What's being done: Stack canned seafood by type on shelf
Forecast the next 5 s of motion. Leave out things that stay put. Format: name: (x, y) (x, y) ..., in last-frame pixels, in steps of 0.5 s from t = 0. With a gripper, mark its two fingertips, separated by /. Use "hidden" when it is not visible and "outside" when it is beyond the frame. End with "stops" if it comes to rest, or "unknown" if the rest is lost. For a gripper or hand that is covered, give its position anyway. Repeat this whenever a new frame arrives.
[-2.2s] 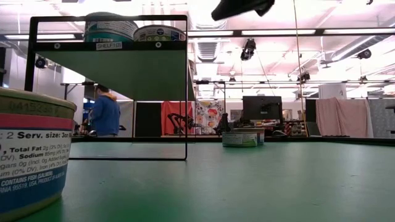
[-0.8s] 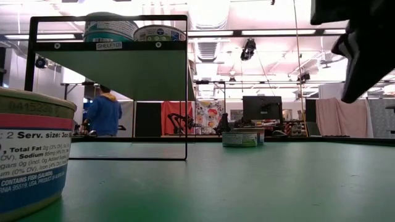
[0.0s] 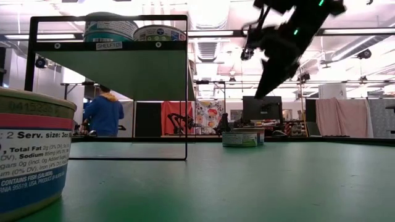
green-label tuna can: (240, 139) (240, 139) (240, 140) (256, 141) (299, 144) (328, 146) stops
robot's right gripper: (258, 98)/(258, 98) (249, 119)/(249, 119) (246, 133)/(246, 133) (255, 137)/(255, 137) (308, 142)/(308, 142) (336, 93)/(336, 93) (333, 75)/(333, 75) (345, 76)/(345, 76) (369, 80)/(369, 80) (372, 79)/(372, 79) (358, 69)/(358, 69)

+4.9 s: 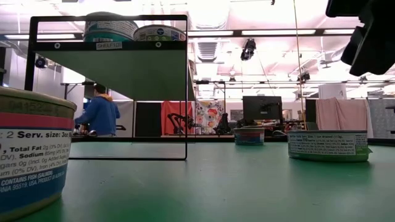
robot's right gripper: (358, 68)/(358, 68) (349, 78)/(348, 78) (345, 112)/(345, 112) (337, 107)/(337, 107) (348, 112)/(347, 112) (348, 114)/(348, 114) (338, 98)/(338, 98) (350, 119)/(350, 119) (354, 111)/(354, 111) (348, 121)/(348, 121) (358, 149)/(358, 149)

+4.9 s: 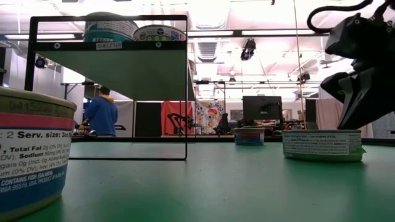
green-label tuna can: (322, 146) (327, 134) (351, 124) (344, 125) (346, 125) (347, 125) (346, 125) (345, 125) (346, 125) (346, 125) (340, 123)
robot's right gripper: (352, 142)/(352, 142) (365, 154)/(364, 154) (373, 158)/(373, 158) (386, 153)/(386, 153) (394, 83)/(394, 83) (364, 6)/(364, 7) (376, 19)/(380, 38) (345, 48)/(370, 73) (324, 78)/(350, 94) (328, 102)/(351, 110) (335, 104)/(345, 108)

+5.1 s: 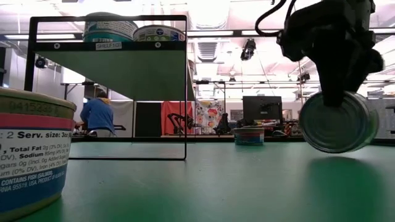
green-label tuna can: (339, 122) (300, 45) (265, 11) (232, 5) (201, 0) (187, 0) (178, 4) (172, 8) (168, 12) stops
robot's right gripper: (334, 103)/(341, 107) (313, 26)/(300, 27) (281, 6)/outside outside outside outside outside (186, 8)/outside (182, 20)/(175, 10) (183, 22)/(175, 10) (185, 25)/(172, 6)

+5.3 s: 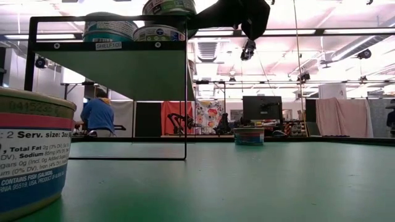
robot's right gripper: (186, 24)/(171, 2) (187, 28)/(169, 1) (182, 21)/outside (179, 18)/outside (179, 18)/outside (176, 14)/outside (177, 15)/outside (174, 9)/outside (177, 12)/(166, 1) (177, 14)/(166, 4) (181, 22)/(169, 13)

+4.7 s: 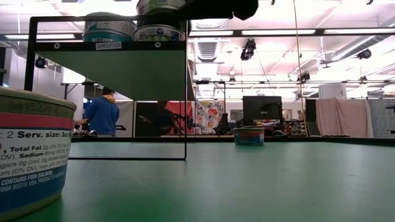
green-label tuna can: (164, 10) (165, 16) (162, 19) (160, 21) stops
robot's right gripper: (176, 15)/(167, 7) (181, 23)/(168, 10) (182, 25)/(167, 9) (184, 21)/(169, 6) (224, 3)/outside (316, 14)/(302, 35) outside/(351, 26) outside/(349, 48) (374, 14)/(331, 44) outside/(369, 31) outside

